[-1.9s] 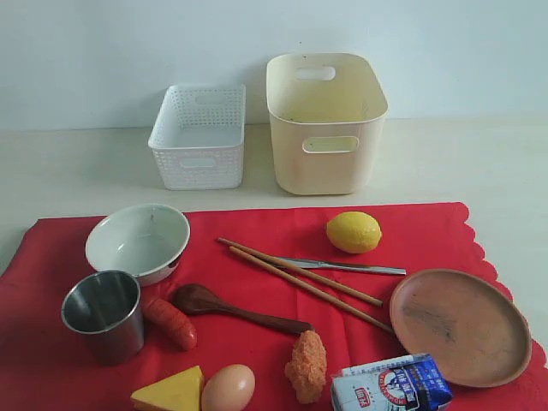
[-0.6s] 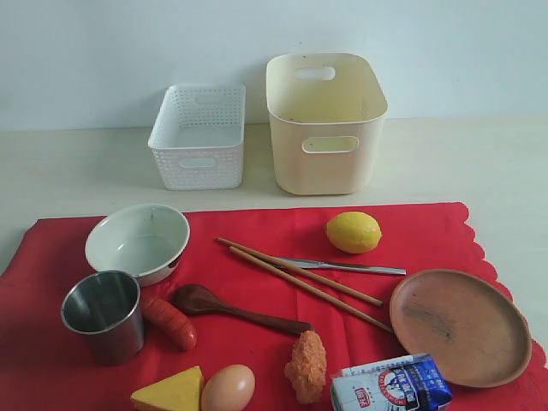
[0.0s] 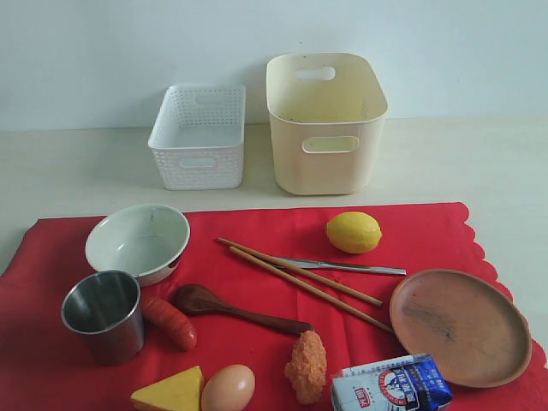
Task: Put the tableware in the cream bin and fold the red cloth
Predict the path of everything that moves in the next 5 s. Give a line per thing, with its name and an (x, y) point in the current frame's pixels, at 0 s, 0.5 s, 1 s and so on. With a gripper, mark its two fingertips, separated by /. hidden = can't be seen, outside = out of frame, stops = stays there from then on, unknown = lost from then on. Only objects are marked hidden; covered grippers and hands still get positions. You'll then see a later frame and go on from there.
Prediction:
yellow lemon: (354, 232) (354, 232) (354, 232) (354, 232) (354, 232) (354, 232) (354, 232) (353, 232) (353, 232) (352, 232) (307, 193)
robot's right gripper: outside outside outside outside outside outside (482, 176)/(507, 172) (402, 247)/(438, 211) (370, 256)/(389, 205) (353, 258)/(371, 216) (350, 253)/(368, 223)

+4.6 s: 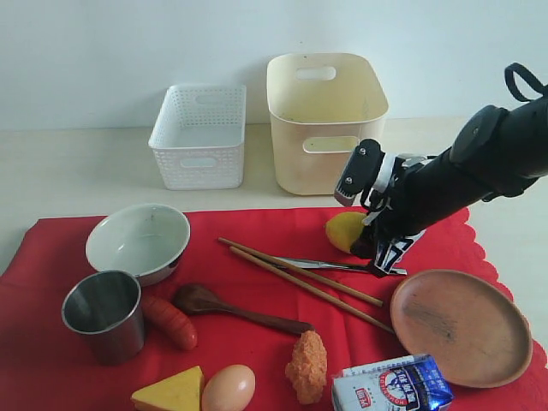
yellow lemon: (352, 232) (295, 183) (239, 134) (179, 80) (171, 72) (182, 80) hidden hidden (205, 151) hidden hidden
robot's right gripper: (355, 256)/(369, 222) (345, 250)/(364, 222) (275, 208)/(300, 182) (168, 107)/(209, 91) (156, 95)/(196, 86) (175, 98)/(214, 91) (196, 132)/(231, 122) (188, 110)/(236, 97) (193, 96)/(243, 82) (173, 105)/(215, 70) (161, 113)/(202, 76)

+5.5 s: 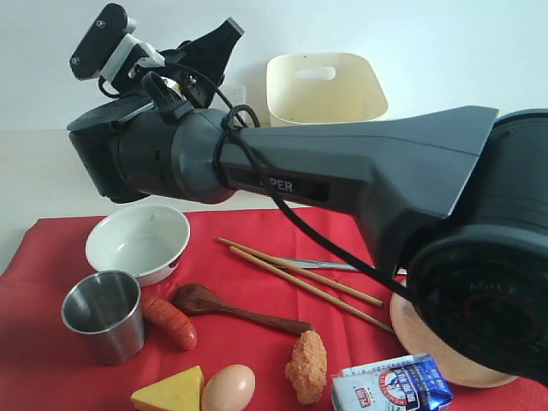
robot's right gripper: (199, 71)/(211, 58) (172, 98)/(172, 98) (65, 108)/(65, 108) outside (143, 175)/(144, 175) (167, 173)/(168, 173) (201, 179)/(201, 179) (257, 193)/(258, 192) (313, 259)/(314, 259) (289, 268)/(290, 267) (319, 286)/(319, 286)

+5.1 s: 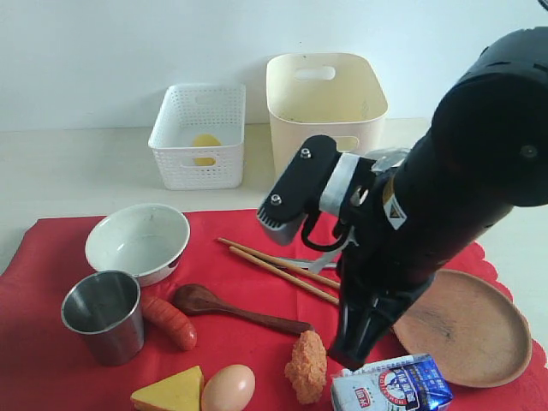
blue and white milk carton: (391, 388) (391, 388) (391, 388) (391, 388) (391, 388) (391, 388) (391, 388) (391, 388) (391, 388) (384, 379) (352, 313)
robot's right gripper: (345, 293)/(345, 293) (402, 234)/(402, 234) (485, 325)/(485, 324) (452, 359)/(460, 334) outside/(435, 346) outside/(397, 351) outside/(381, 342) outside/(386, 362) outside/(388, 374) outside/(389, 395) (359, 374)/(365, 311)

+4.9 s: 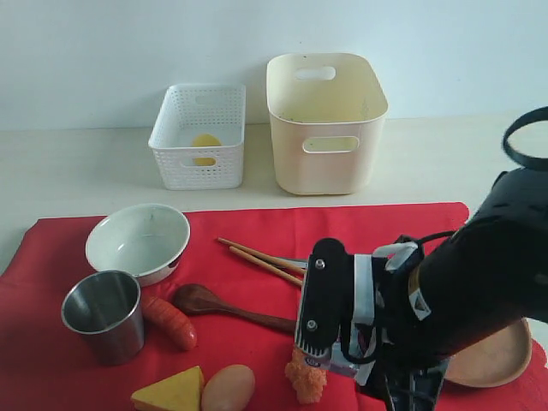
blue and white milk carton: (364, 344) (293, 191) (203, 84) (197, 86) (192, 88) (204, 94) hidden (227, 131) (227, 131) hidden (227, 131)
robot's right gripper: (365, 397)/(369, 336) (272, 242)/(309, 196) (143, 117)/(192, 98) (141, 89)/(180, 89) (168, 102)/(203, 92) (165, 109)/(217, 95) (129, 94)/(180, 81) (90, 107)/(136, 94) (129, 185)/(169, 162) (193, 252)/(229, 220) (148, 340)/(190, 297)

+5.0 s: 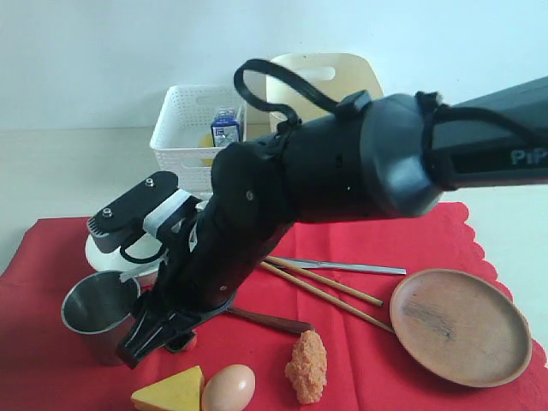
red sausage: (170, 322) (170, 322) (168, 321) (166, 295) hidden hidden hidden hidden hidden (200, 165) hidden
robot's right gripper: (148, 340)/(190, 297) (156, 355)/(196, 316) (168, 355)/(191, 333) (175, 337)/(196, 313) (200, 202)/(224, 180) (180, 114)/(205, 100) (150, 121)/(172, 111) (171, 140)/(196, 132) (197, 109)/(244, 93) (192, 121)/(241, 95) (186, 273)/(226, 223)

